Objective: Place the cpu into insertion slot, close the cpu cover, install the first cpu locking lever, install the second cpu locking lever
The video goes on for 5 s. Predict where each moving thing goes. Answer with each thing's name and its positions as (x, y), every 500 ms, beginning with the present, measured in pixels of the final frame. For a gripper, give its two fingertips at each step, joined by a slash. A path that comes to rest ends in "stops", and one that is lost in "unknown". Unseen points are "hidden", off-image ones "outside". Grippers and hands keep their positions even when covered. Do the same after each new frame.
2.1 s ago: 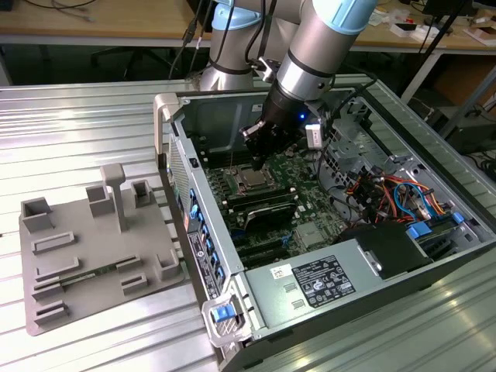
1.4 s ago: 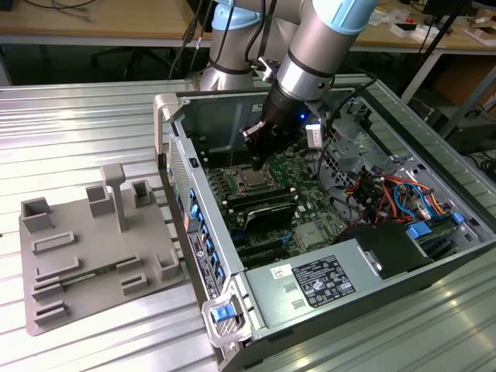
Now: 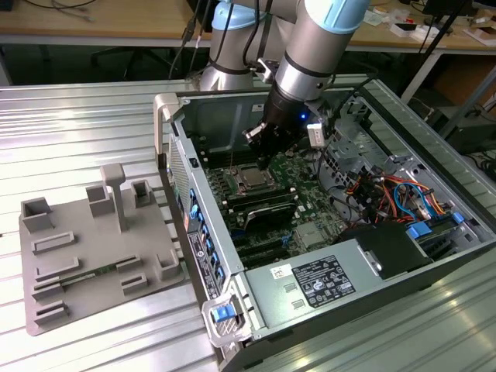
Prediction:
gripper: (262, 166)/(262, 166) (262, 168)/(262, 168) (262, 164)/(262, 164) (263, 160)/(263, 161) (264, 158)/(263, 158) (263, 158)/(263, 158) (260, 159)/(260, 159) (257, 159)/(256, 159) (253, 160)/(253, 160) (249, 161)/(248, 161) (244, 161)/(243, 161)

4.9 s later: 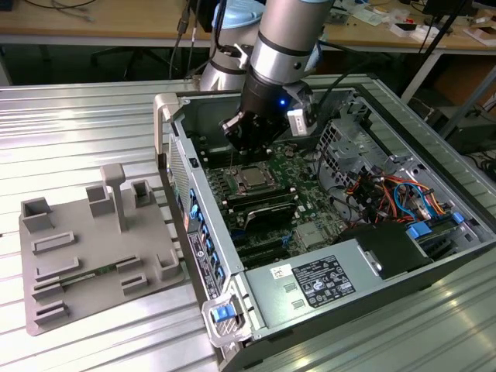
gripper: (244, 161)/(244, 161) (242, 162)/(241, 162) (239, 162)/(239, 162) (237, 162)/(237, 162) (234, 163)/(234, 163) (232, 163)/(232, 163) (229, 163)/(229, 163) (227, 164)/(227, 164) (224, 164)/(224, 164) (221, 165)/(221, 165) (219, 165)/(219, 165)

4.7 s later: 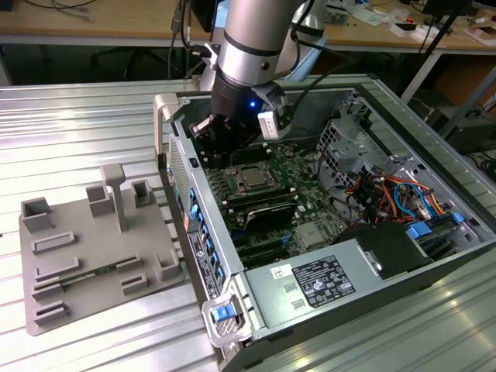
gripper: (220, 165)/(220, 165) (218, 165)/(218, 165) (215, 165)/(215, 165) (213, 166)/(213, 166) (213, 166)/(213, 166) (217, 164)/(216, 164) (221, 156)/(220, 156) stops

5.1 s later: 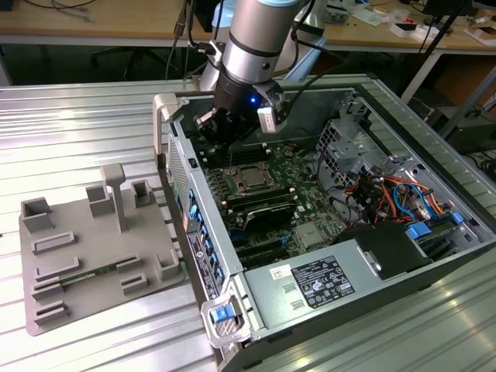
gripper: (221, 154)/(220, 155) (220, 154)/(220, 154) (220, 153)/(220, 153) (223, 153)/(223, 153) (226, 152)/(225, 152) (227, 152)/(227, 152) (228, 152)/(228, 152) stops

